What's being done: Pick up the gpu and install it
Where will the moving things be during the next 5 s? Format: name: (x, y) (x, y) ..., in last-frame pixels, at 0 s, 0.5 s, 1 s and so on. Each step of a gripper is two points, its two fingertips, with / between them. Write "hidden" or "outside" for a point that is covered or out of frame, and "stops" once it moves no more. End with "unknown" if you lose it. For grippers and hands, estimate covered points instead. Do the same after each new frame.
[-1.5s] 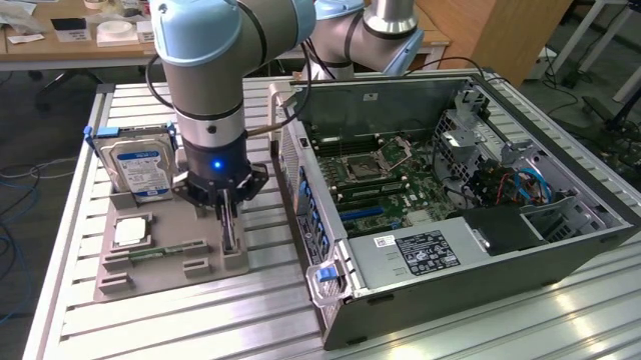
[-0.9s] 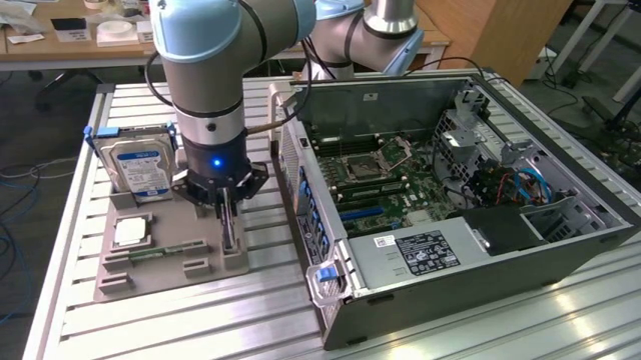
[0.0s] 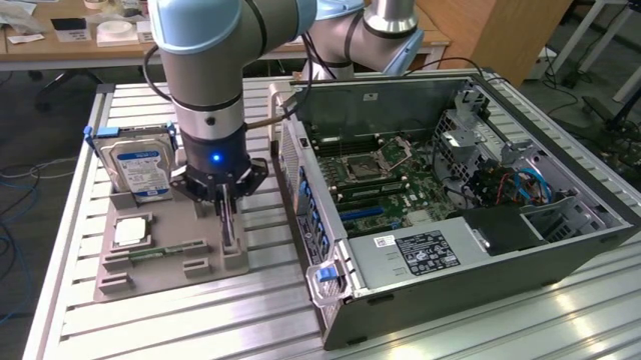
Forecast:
black graphics card: (225, 207) (224, 206) (224, 204) (224, 202) (223, 200) (223, 199) (223, 198) (223, 196) (222, 193) stops
black two-finger gripper: (218, 215)/(235, 212) (217, 213)/(235, 211) (217, 211)/(235, 209) (217, 210)/(235, 207) (216, 209)/(234, 205) (216, 207)/(234, 204) (216, 205)/(234, 203) (215, 203)/(234, 201) (214, 201)/(234, 199) stops

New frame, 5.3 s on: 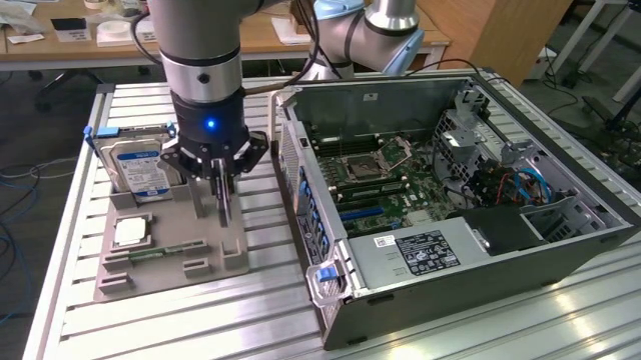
black graphics card: (221, 188) (221, 186) (221, 184) (220, 181) (219, 178) (219, 174) (218, 170) (217, 165) (216, 162) (216, 158) (215, 154)
black two-finger gripper: (213, 196)/(232, 193) (213, 193)/(232, 191) (213, 191)/(232, 188) (212, 188)/(232, 185) (211, 185)/(231, 182) (211, 181)/(231, 178) (210, 177)/(231, 174) (209, 172)/(230, 170) (208, 169)/(229, 166) (208, 165)/(229, 162) (207, 161)/(228, 159)

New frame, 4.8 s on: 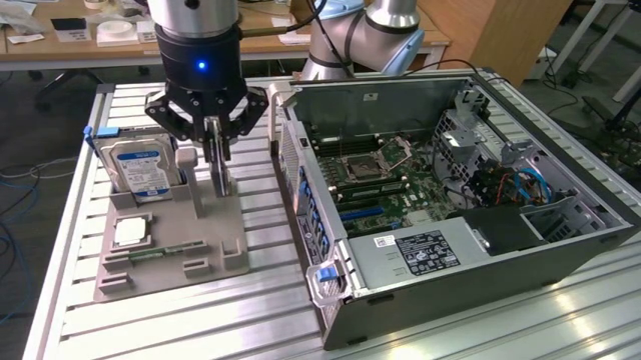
black graphics card: (215, 155) (215, 152) (214, 148) (214, 144) (213, 138) (212, 130) (210, 117) (212, 110) (217, 108) (222, 105) (226, 103)
black two-finger gripper: (207, 162)/(228, 160) (207, 159)/(228, 157) (206, 155)/(227, 153) (205, 151)/(227, 149) (204, 146)/(226, 144) (203, 140)/(225, 138) (200, 128)/(224, 126) (202, 122)/(226, 120) (206, 119)/(230, 117) (211, 117)/(234, 115) (215, 114)/(239, 112)

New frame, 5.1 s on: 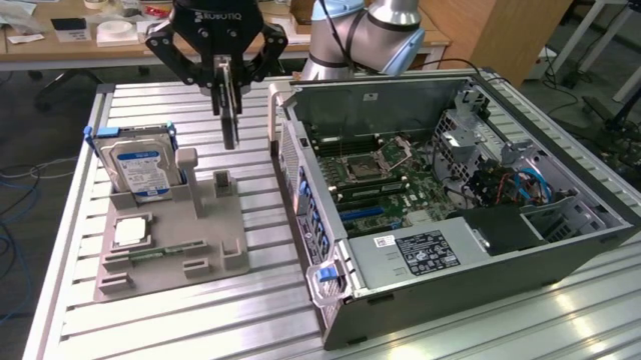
black graphics card: (227, 102) (236, 102) (245, 102) (254, 101) (262, 101) (273, 101) (284, 100) (295, 100) (305, 100) (313, 100) (320, 99)
black two-finger gripper: (216, 114)/(239, 112) (225, 114)/(248, 112) (233, 113)/(256, 111) (241, 112)/(264, 111) (249, 112)/(272, 110) (260, 111)/(282, 109) (270, 111)/(292, 109) (280, 110)/(302, 108) (290, 110)/(312, 108) (297, 109)/(319, 107) (305, 109)/(326, 107)

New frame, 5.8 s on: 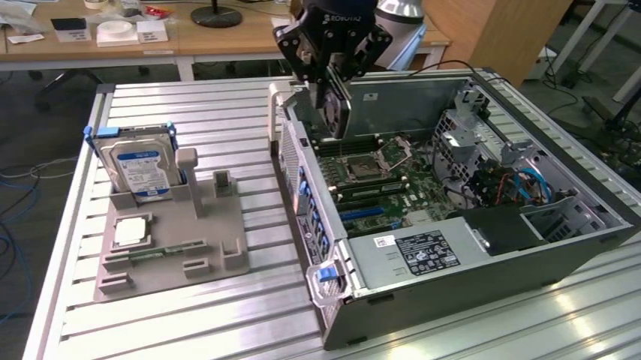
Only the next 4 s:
black graphics card: (333, 99) (340, 98) (350, 98) (359, 98) (366, 97) (375, 97) (385, 97) (395, 96) (405, 96)
black two-finger gripper: (317, 108)/(338, 106) (323, 107)/(344, 105) (332, 107)/(353, 105) (341, 107)/(362, 105) (348, 106)/(369, 104) (357, 106)/(378, 104) (367, 106)/(387, 104) (376, 105)/(396, 103) (386, 105)/(405, 103)

